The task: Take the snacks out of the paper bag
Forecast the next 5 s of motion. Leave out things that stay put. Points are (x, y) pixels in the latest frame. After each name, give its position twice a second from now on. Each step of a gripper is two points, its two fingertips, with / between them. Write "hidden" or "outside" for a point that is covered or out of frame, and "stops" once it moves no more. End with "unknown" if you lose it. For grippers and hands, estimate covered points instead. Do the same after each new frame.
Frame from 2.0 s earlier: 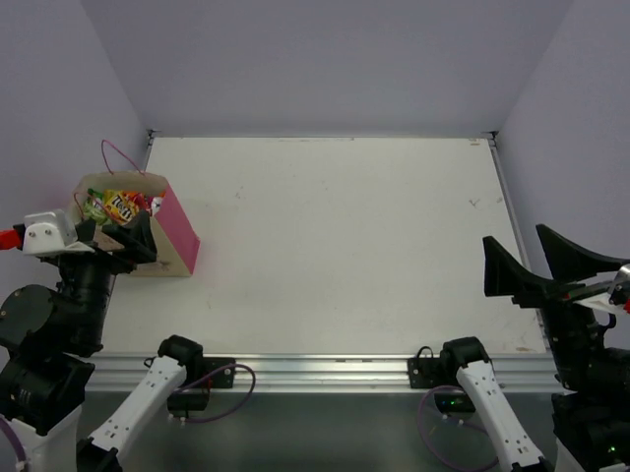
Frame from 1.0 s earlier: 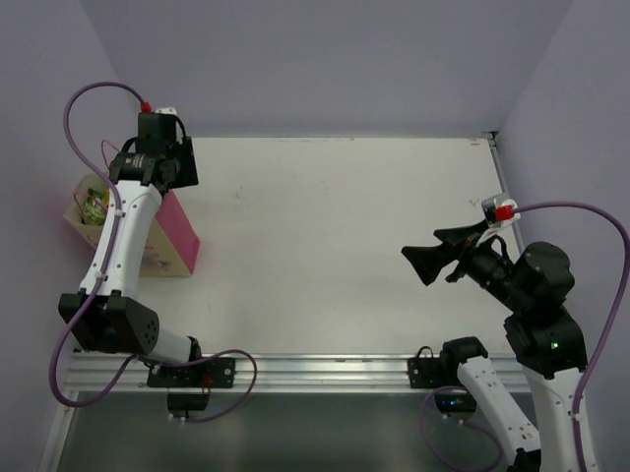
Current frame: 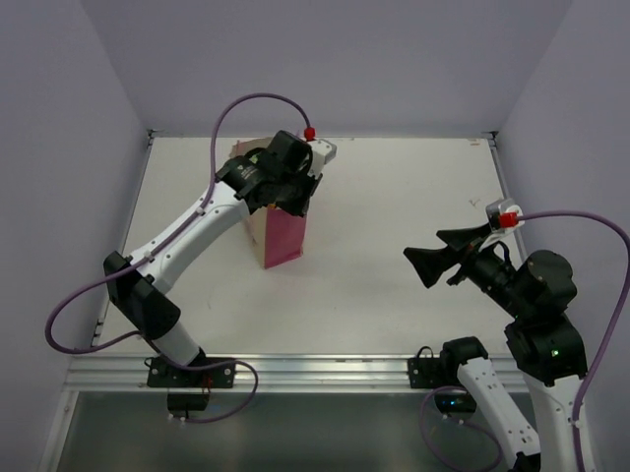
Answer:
pink and tan paper bag: (273, 204) (300, 202) (300, 202) (299, 201) (290, 198) (272, 207) stops
yellow M&M's packet: hidden (294, 184) (294, 184) (294, 183) (287, 179) (271, 196) (268, 199) (264, 196) (315, 174) (375, 207) (376, 217)
small pale green packet: hidden hidden (296, 162) (297, 162) (298, 160) (285, 174) hidden hidden (284, 178) (282, 174) (282, 174)
orange and pink Fox's candy bag: hidden (303, 195) (303, 195) (302, 194) (293, 194) (276, 211) (273, 215) (274, 214) (272, 208) stops
green Fox's candy bag: (261, 165) (309, 173) (309, 173) (309, 173) (305, 174) (289, 188) hidden hidden (293, 194) stops
robot's left gripper: (306, 208)/(306, 208) (293, 186)/(324, 200) (242, 166)/(272, 164) (269, 166)/(269, 166) (259, 148)/(259, 148) (257, 167)/(257, 167) (258, 171)/(258, 171) (257, 170)/(257, 170) stops
robot's right gripper: (406, 247)/(436, 231) (406, 247)/(437, 231) (406, 247)/(436, 231) (400, 238)/(429, 222) (322, 196)/(347, 169) (291, 199)/(304, 173) (278, 213)/(288, 186) (275, 199)/(276, 198) (353, 148)/(354, 147) (376, 220)/(388, 221) (314, 156)/(334, 136)

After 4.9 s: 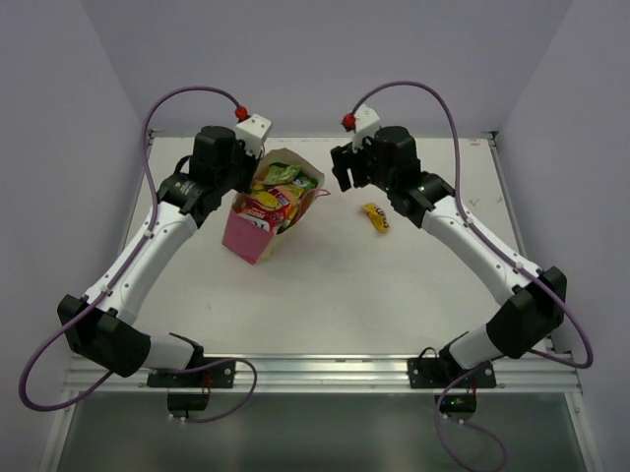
small pale green packet: (282, 174) (282, 174) (273, 174) (286, 165) (404, 175) (410, 206) (412, 217) hidden hidden hidden (412, 217)
orange and pink Fox's candy bag: (270, 206) (270, 206) (266, 206) (266, 206) (264, 205) (266, 207) (267, 208) (265, 209) (280, 218) (327, 240) (375, 261)
green Fox's candy bag: (290, 193) (290, 193) (284, 194) (283, 193) (283, 189) (285, 191) (285, 192) (282, 194) (280, 195) stops
robot's right gripper: (335, 171)/(358, 157) (283, 179)/(295, 156) (278, 185)/(285, 169) (298, 166)/(298, 166) (406, 181)/(407, 181) (361, 179)/(388, 175) (276, 172)/(300, 158) (278, 208)/(298, 198) (289, 194)/(290, 193) (401, 158)/(401, 158) (376, 253)/(393, 257)

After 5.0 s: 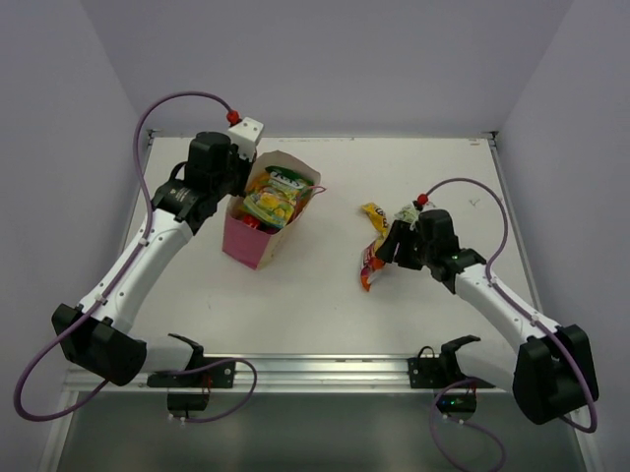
orange and pink Fox's candy bag: (375, 262) (401, 269) stops
green Fox's candy bag: (277, 197) (277, 197) (279, 204) (281, 208) (281, 210) (279, 209) (280, 210) (280, 209) (276, 202) (282, 209) (282, 209)
robot's left gripper: (245, 173)/(245, 173) (250, 174)/(250, 174) (263, 178)/(263, 178) (263, 177)/(263, 177) (262, 178)/(262, 178) (262, 179)/(262, 179) (261, 179)/(261, 179) (261, 179)/(261, 179) (261, 185)/(261, 185) (258, 179)/(258, 179) (265, 182)/(265, 182)
robot's right gripper: (376, 253)/(393, 257) (336, 171)/(366, 164) (274, 205)/(303, 202) (279, 208)/(311, 208) (284, 199)/(315, 200) (290, 204)/(303, 205) (290, 203)/(308, 203) (283, 205)/(309, 209) (285, 202)/(285, 202) (278, 199)/(308, 207) (273, 197)/(303, 212)

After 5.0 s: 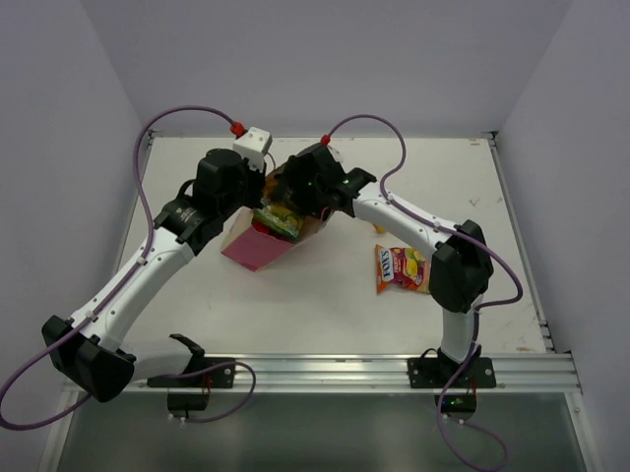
pink and tan paper bag: (274, 215) (267, 217) (263, 217) (257, 217) (253, 216) (253, 214) (256, 213) (255, 221) (262, 226) (266, 227) (257, 228)
green Fox's candy bag: (282, 209) (281, 202) (282, 200) (322, 168) (350, 173) (341, 206) stops
orange snack pouch: (274, 201) hidden hidden (259, 205) (256, 204) (253, 202) (254, 202) (255, 205) (256, 210) (256, 214) (253, 215)
purple snack pouch: hidden hidden hidden (261, 219) (259, 217) (258, 215) (261, 214) hidden (277, 232) (274, 231) (269, 229)
red snack packet: (261, 226) hidden hidden (247, 218) (244, 216) (243, 214) (244, 212) (246, 223) (251, 228) (253, 229) (247, 230)
robot's left gripper: (265, 182)/(265, 182) (271, 187)/(271, 187) (266, 187)/(266, 187) (254, 183)/(254, 183) (242, 179)/(242, 179) (236, 179)/(236, 179) (231, 176)/(231, 176) (236, 158)/(236, 158) (239, 174)/(239, 174) (238, 176)/(242, 177) (225, 202)/(247, 200)
robot's right gripper: (273, 197)/(303, 212) (267, 197)/(273, 201) (273, 199)/(274, 199) (312, 170)/(313, 170) (352, 171)/(354, 171) (304, 150)/(329, 146) (252, 179)/(273, 170) (240, 256)/(259, 243) (270, 219)/(293, 209) (259, 200)/(280, 182) (267, 203)/(288, 184)

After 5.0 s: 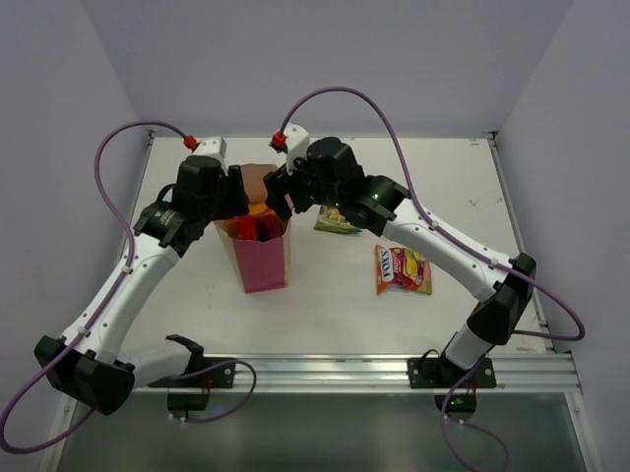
orange snack pouch: (253, 215) (249, 214) (253, 210) (260, 200) (262, 203) (264, 205) (265, 206) (269, 202) (270, 194) (325, 141) (432, 207)
purple snack pouch: (269, 229) (270, 230) (270, 229) (262, 232) (254, 246) (253, 248) (255, 246) (263, 243) (265, 239) (264, 241) (263, 244)
red snack packet: (246, 230) (249, 230) (251, 225) (248, 214) (243, 227) stops
robot's left gripper: (225, 202)/(247, 199) (208, 183)/(235, 179) (228, 207)/(228, 207) (234, 175)/(234, 175) (248, 189)/(248, 189) (250, 190)/(250, 190) (250, 191)/(250, 191) (242, 186)/(242, 186) (239, 185)/(239, 185) (231, 185)/(231, 185) (234, 187)/(234, 187)
robot's right gripper: (267, 203)/(288, 184) (269, 209)/(289, 190) (269, 212)/(290, 192) (269, 207)/(289, 189) (266, 229)/(284, 218) (266, 214)/(286, 204) (268, 211)/(278, 205) (277, 207)/(278, 206) (267, 174)/(268, 174) (341, 122)/(341, 122) (450, 187)/(451, 187)

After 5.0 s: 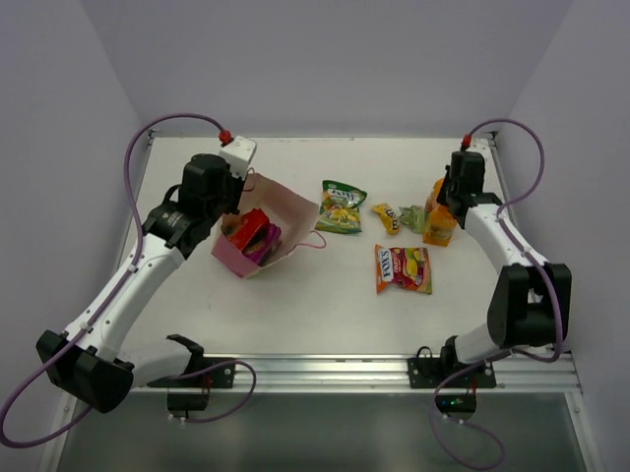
purple snack pouch: (263, 244) (263, 244) (264, 245) (265, 246) (266, 245) (268, 244) (275, 218) (287, 171) (346, 244) (328, 269) (326, 270)
robot's left gripper: (234, 187)/(234, 187) (235, 189)/(235, 189) (235, 189)/(235, 189) (236, 189)/(236, 189) (237, 194)/(237, 194) (236, 196)/(236, 196) (228, 197)/(228, 197) (221, 192)/(221, 192) (221, 180)/(221, 180) stops
robot's right gripper: (448, 193)/(449, 193) (378, 161)/(408, 165) (263, 190)/(289, 178) (260, 221)/(287, 212) (264, 232)/(292, 234) (269, 239)/(269, 239) (263, 198)/(263, 198) (279, 163)/(279, 163) (349, 224)/(349, 224) (316, 249)/(345, 241) (275, 165)/(308, 163)

